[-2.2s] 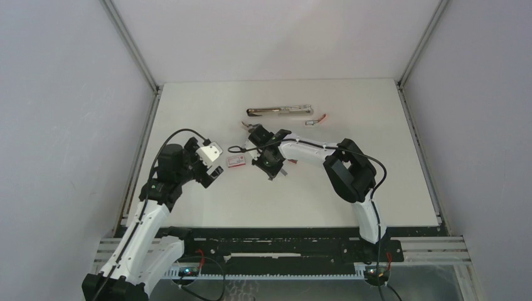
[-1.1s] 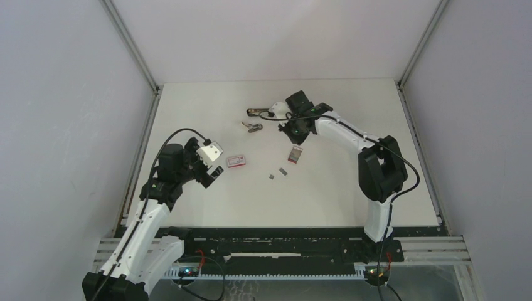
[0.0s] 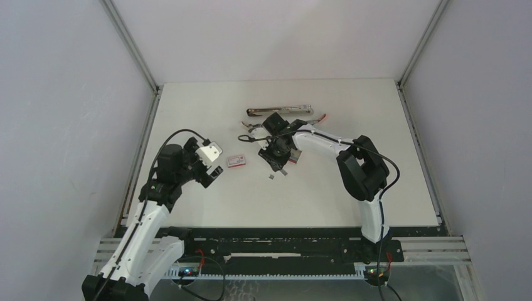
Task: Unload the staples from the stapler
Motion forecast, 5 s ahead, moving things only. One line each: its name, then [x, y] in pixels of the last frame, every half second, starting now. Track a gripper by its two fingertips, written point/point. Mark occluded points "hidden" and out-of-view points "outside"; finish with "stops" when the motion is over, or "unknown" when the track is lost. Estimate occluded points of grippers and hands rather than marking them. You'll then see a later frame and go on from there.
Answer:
short staple strip: [271, 176] [271, 176] [271, 176] [271, 176] [271, 176] [276, 167] hidden hidden hidden hidden hidden
robot's right gripper: [274, 170]/[277, 166] [273, 174]/[275, 170] [272, 176]/[274, 173] [272, 175]/[273, 173] [271, 175]/[272, 175] [275, 168]/[275, 168] [295, 145]/[295, 145] [298, 150]/[298, 149] [298, 152]/[298, 152] stops

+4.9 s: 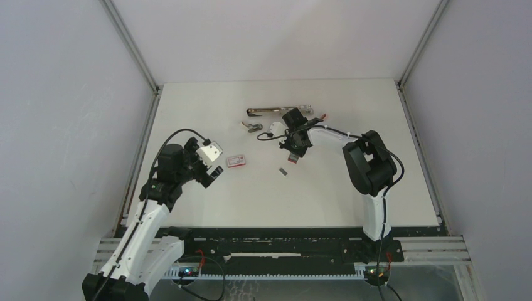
robot's right gripper: [297, 154]/[297, 154] [296, 154]/[297, 154] [296, 155]/[297, 153] [296, 155]/[297, 153] [296, 156]/[297, 153] [296, 156]/[297, 153] [296, 154]/[297, 151] [294, 147]/[299, 140] [279, 167]/[287, 158] [279, 176]/[286, 169] [282, 176]/[288, 171]

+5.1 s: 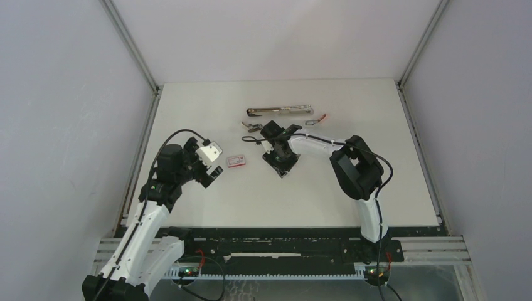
longer staple strip: [283, 171] [283, 171] [285, 167] [289, 158] [291, 157] stops
robot's right gripper: [282, 176]/[287, 170] [283, 172]/[286, 170] [284, 169]/[286, 168] [293, 152]/[294, 150] [293, 150]/[294, 148] [294, 155]/[296, 153] stops

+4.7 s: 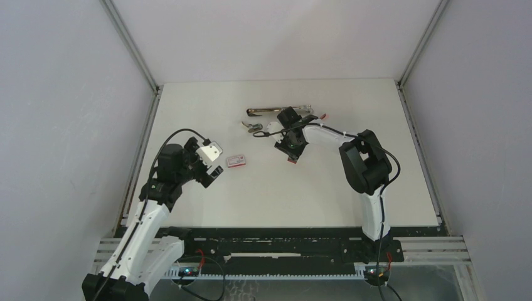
short staple strip: hidden hidden [295, 153] [295, 153] [295, 153] hidden hidden hidden [287, 163] [286, 163] hidden
longer staple strip: [293, 156] [293, 156] [293, 156] [293, 156] [293, 156] [288, 159] [283, 161] [282, 161] [282, 161] hidden hidden
staple box inner tray: [294, 155] [294, 155] [294, 155] [294, 155] [294, 155] [290, 158] [286, 161] stops
robot's left gripper: [201, 151]/[217, 170] [201, 151]/[217, 170] [201, 151]/[218, 170] [201, 152]/[218, 170] [203, 154]/[219, 172] [209, 153]/[223, 170] [220, 156]/[231, 174] [225, 150]/[232, 169] [231, 153]/[234, 168] [235, 156]/[236, 166] [241, 157]/[242, 167]
robot's right gripper: [293, 158]/[296, 153] [292, 151]/[298, 141] [293, 147]/[304, 133] [294, 151]/[307, 142] [291, 152]/[304, 144] [290, 157]/[301, 150] [288, 167]/[297, 162] [291, 165]/[302, 162] [292, 161]/[303, 161] [286, 164]/[297, 164] [280, 163]/[291, 164]

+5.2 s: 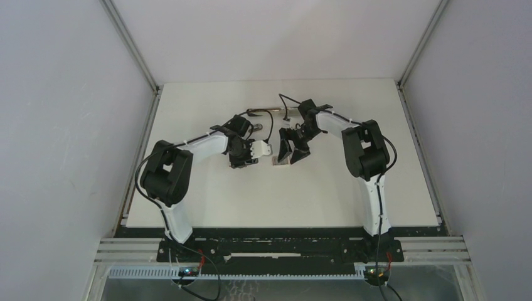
longer staple strip: hidden hidden [277, 160] [276, 160] [276, 160] [273, 160] [269, 160] [267, 160] [266, 160] [265, 160] hidden
staple box inner tray: [281, 160] [279, 160] [278, 160] [277, 160] [277, 160] [275, 160] [270, 160] [267, 160] stops
robot's left gripper: [242, 158]/[243, 167] [243, 156]/[244, 168] [244, 158]/[245, 168] [246, 159]/[248, 169] [248, 159]/[250, 169] [252, 155]/[256, 170] [238, 150]/[241, 168] [236, 154]/[238, 171] [236, 155]/[238, 171] [237, 157]/[239, 170] [241, 157]/[243, 170]
robot's right gripper: [279, 161]/[291, 163] [277, 160]/[288, 161] [275, 160]/[287, 161] [278, 160]/[286, 161] [283, 161]/[286, 161] [282, 161]/[285, 162] [276, 163]/[279, 163] [275, 161]/[278, 161] [274, 160]/[276, 160] stops

